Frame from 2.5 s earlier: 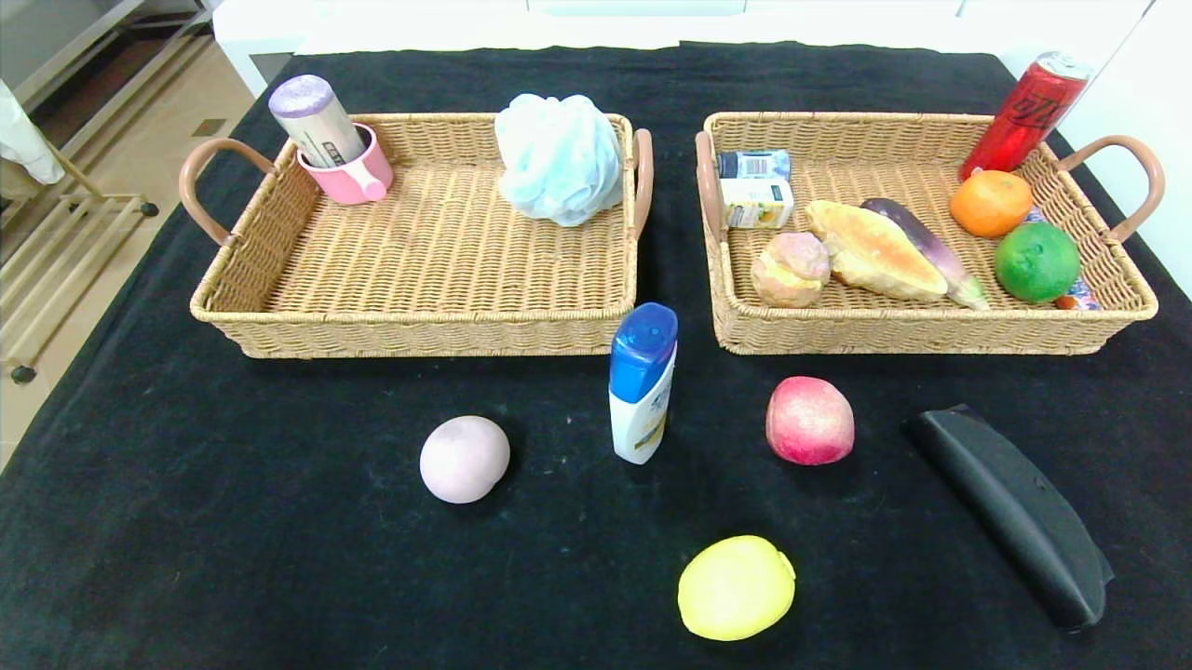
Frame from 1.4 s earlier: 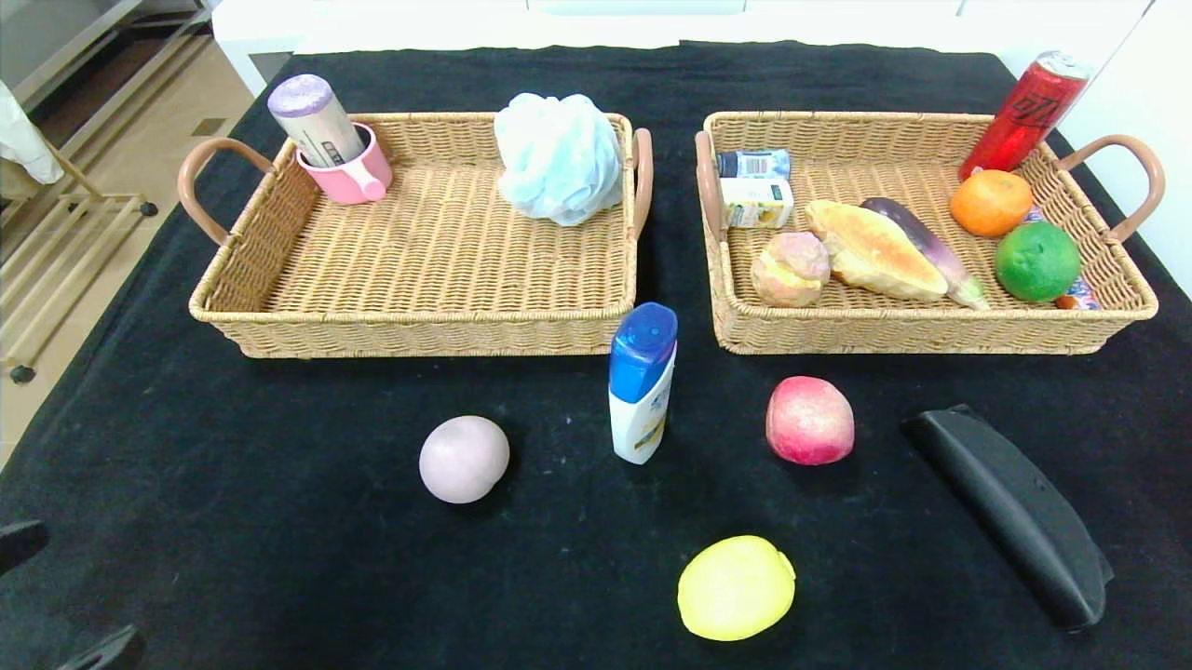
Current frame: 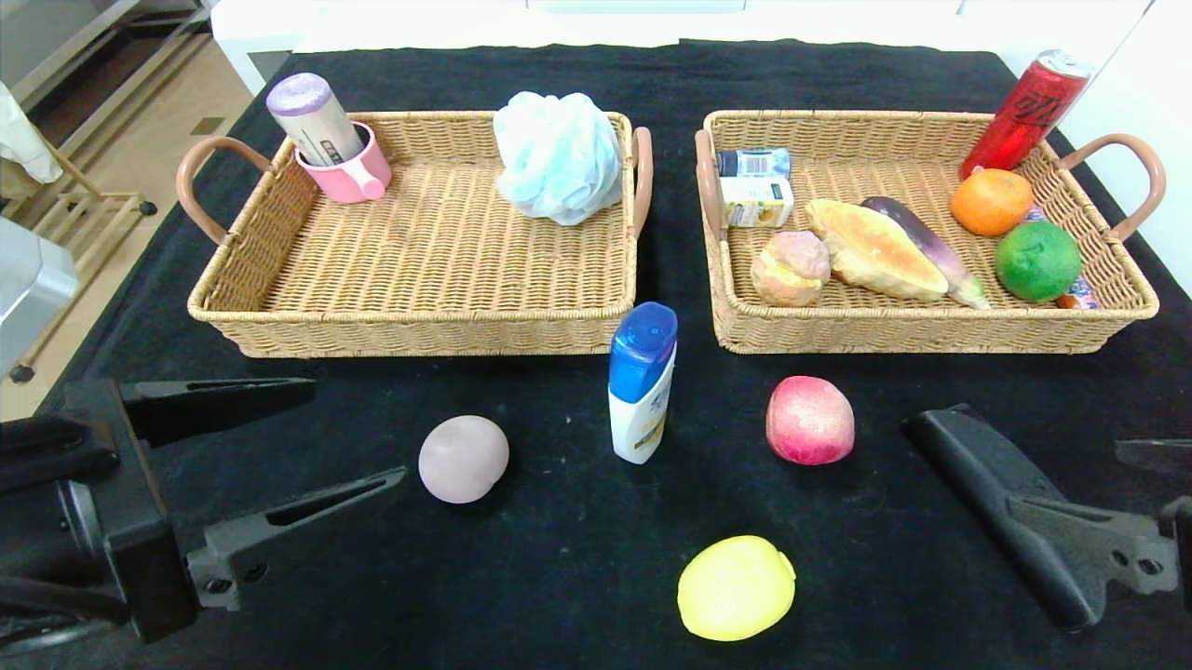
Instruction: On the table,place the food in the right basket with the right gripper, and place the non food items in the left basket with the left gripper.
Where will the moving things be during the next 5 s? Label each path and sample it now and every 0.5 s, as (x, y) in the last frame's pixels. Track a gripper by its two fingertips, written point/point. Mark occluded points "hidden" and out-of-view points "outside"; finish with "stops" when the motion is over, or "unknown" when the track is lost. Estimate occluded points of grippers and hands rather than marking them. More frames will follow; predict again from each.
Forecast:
red peach: (810, 421) (810, 421) (810, 421) (810, 421) (810, 421) (811, 421) (811, 421) (813, 420) (816, 417) (819, 414) (845, 374)
robot's left gripper: (325, 389)/(410, 481) (318, 391)/(402, 489) stops
robot's right gripper: (1016, 511)/(1118, 461) (1003, 469)/(1112, 435) (961, 466)/(1060, 431) (853, 410)/(955, 382) (763, 405)/(873, 401) (749, 405)/(858, 404) (748, 411)/(854, 410) (768, 415)/(832, 415) (771, 417)/(834, 417) (772, 411)/(836, 413) (790, 378)/(859, 379)

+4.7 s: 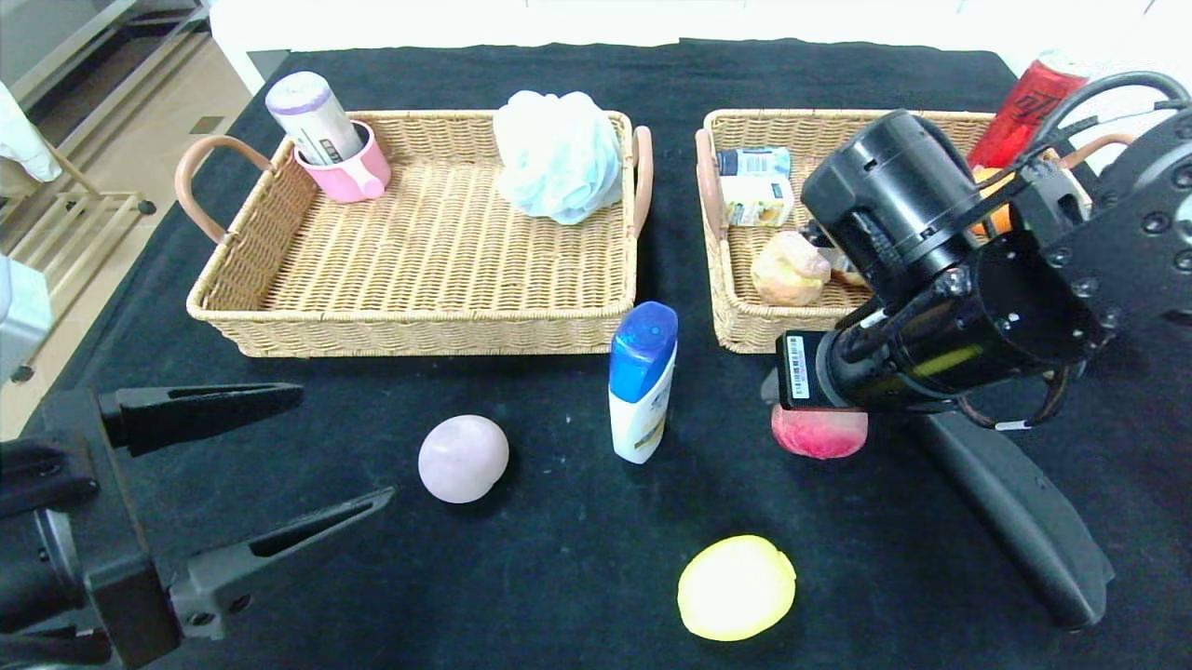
red peach: (819, 413) (858, 355) (895, 281) (939, 218) (969, 194) (987, 209) (1010, 246) (999, 279) (1006, 281) (1006, 281) hidden
purple eggplant: hidden (924, 247) (924, 247) (924, 247) (924, 247) (924, 247) (924, 247) (917, 222) stops
robot's left gripper: (312, 394)/(397, 501) (309, 389)/(394, 495) (307, 388)/(393, 495) (301, 379)/(388, 487) (297, 379)/(385, 488) (293, 377)/(381, 488) (294, 378)/(381, 489) (296, 381)/(383, 491) stops
robot's right gripper: (772, 401)/(838, 404) (805, 355)/(875, 356) (836, 259)/(905, 263) (899, 193)/(964, 201) (933, 173)/(994, 183) (931, 181)/(989, 191) (919, 181)/(1000, 194) (914, 192)/(1013, 203) (888, 262)/(1005, 292) (813, 417)/(942, 448) (739, 492)/(872, 532)

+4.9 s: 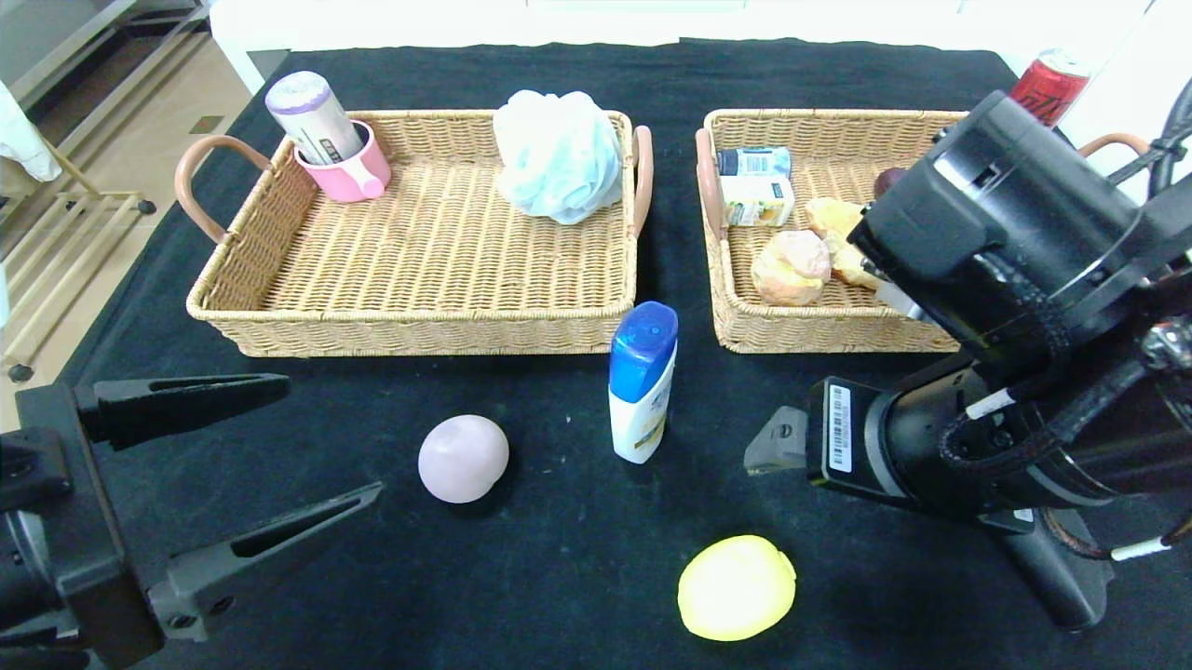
yellow lemon: (736, 588) (736, 588) (736, 588) (736, 588) (736, 588) (736, 588) (736, 588) (730, 592) (730, 592) (759, 538) (788, 484)
robot's right gripper: (757, 473)/(890, 510) (717, 515)/(848, 560) (697, 545)/(830, 595) (687, 554)/(815, 608) (681, 549)/(807, 603) (675, 555)/(800, 607) (672, 560)/(798, 611) (694, 569)/(775, 603) (695, 570)/(774, 602) (697, 558)/(777, 592) (750, 463)/(829, 496)

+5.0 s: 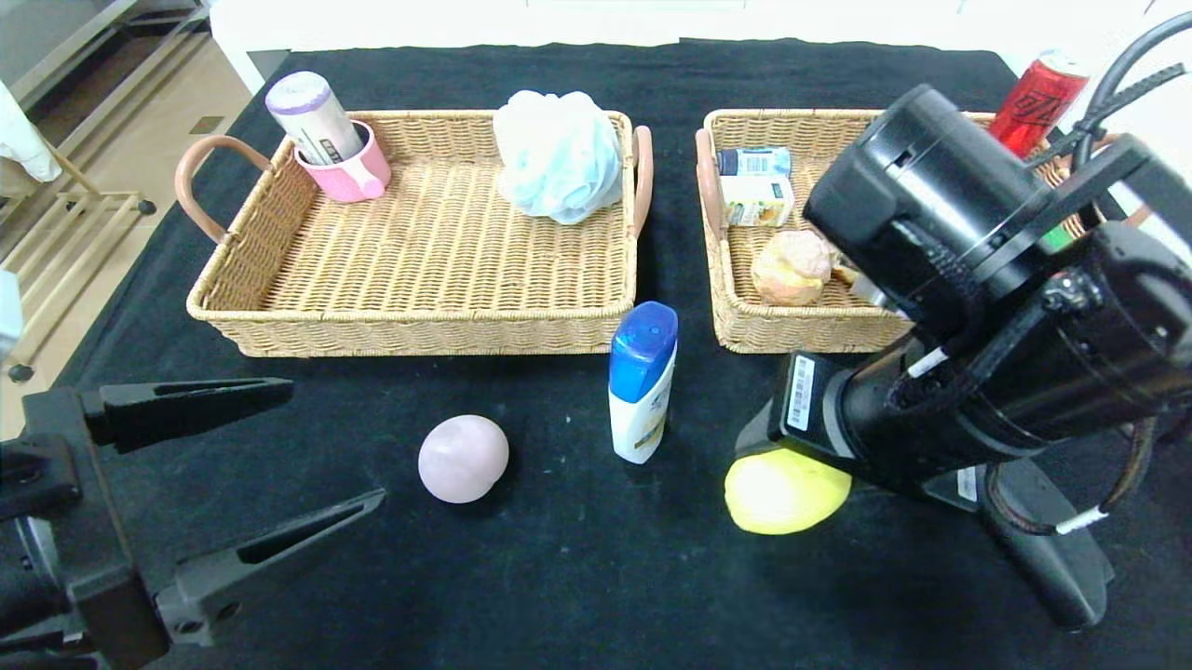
yellow lemon: (788, 484) (832, 347) (825, 247) (809, 221) (793, 195) (787, 202) (772, 210) (754, 218) stops
robot's right gripper: (750, 463)/(829, 496) (799, 324)/(871, 356) (802, 227)/(868, 258) (795, 179)/(855, 206) (773, 169)/(833, 182) (766, 182)/(827, 184) (754, 188)/(832, 189) (756, 177)/(848, 179) (819, 227)/(923, 212) (954, 341)/(1059, 309) (973, 439)/(1072, 402)

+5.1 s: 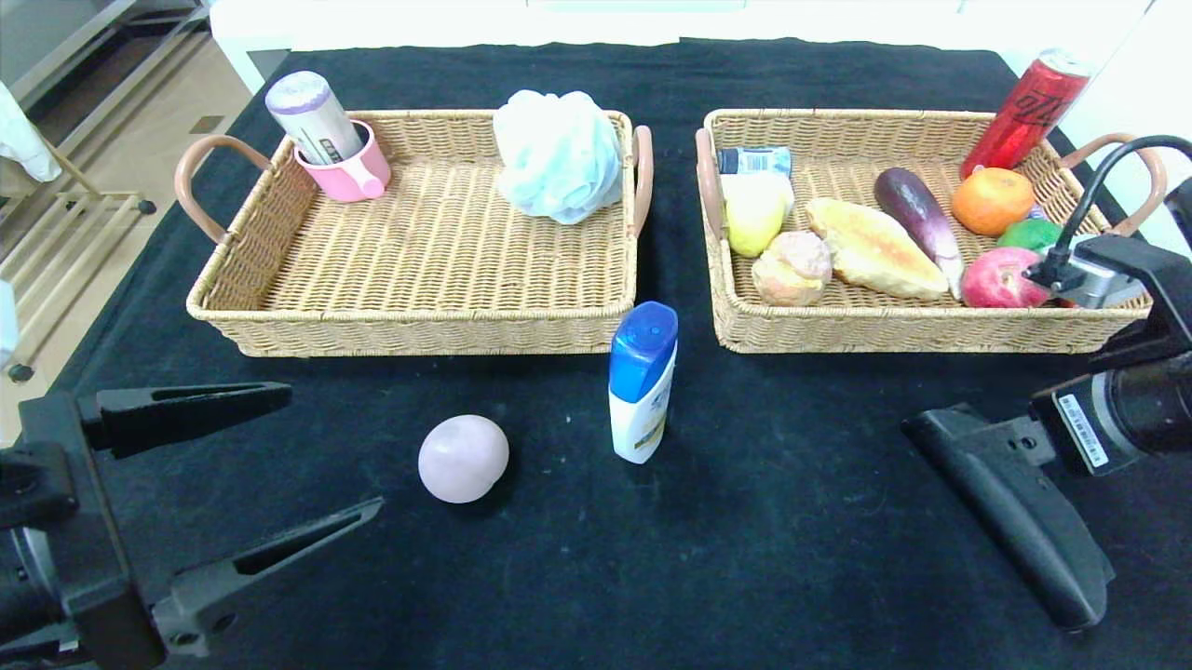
black glasses case: (1015, 512) (1015, 512) (1015, 512) (1016, 512) (1022, 510) (1027, 506) (1037, 497) (951, 529) (803, 540) (766, 521) (734, 504)
robot's right gripper: (969, 448)/(1067, 412) (964, 470)/(1060, 438) (955, 477)/(1049, 445) (948, 481)/(1040, 450) (969, 479)/(1015, 463) (969, 482)/(1011, 468) (984, 463)/(1025, 446) (897, 485)/(945, 480) (768, 487)/(822, 495) (728, 457)/(780, 467) (715, 462)/(766, 471)

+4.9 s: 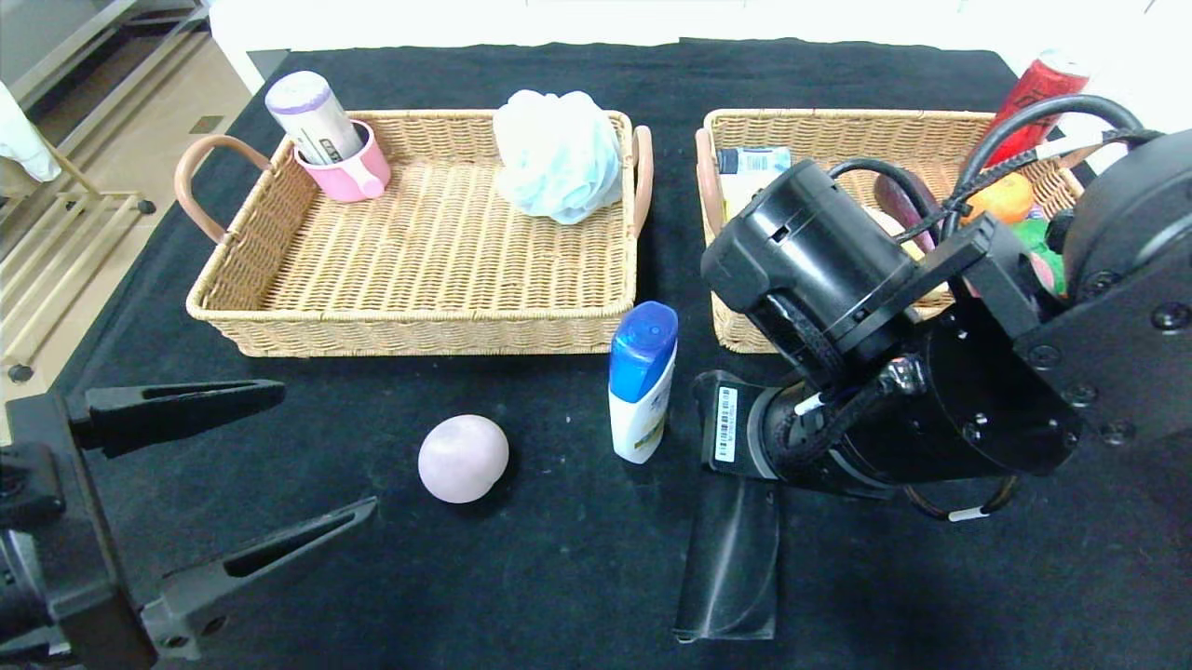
robot's left gripper: (296, 392)/(382, 511) (296, 392)/(382, 511) (296, 393)/(382, 512) (299, 396)/(385, 514) (303, 401)/(388, 519) (295, 402)/(385, 513) (296, 402)/(392, 513) (343, 416)/(441, 516) (444, 445)/(547, 537) (514, 424)/(630, 499) (549, 397)/(669, 458)
robot's right gripper: (715, 461)/(767, 470) (705, 458)/(772, 469) (698, 458)/(800, 474) (755, 490)/(874, 476) (810, 484)/(900, 439) (930, 507)/(972, 421) (952, 532)/(989, 426) (977, 522)/(1014, 422) (985, 501)/(1027, 409) stops

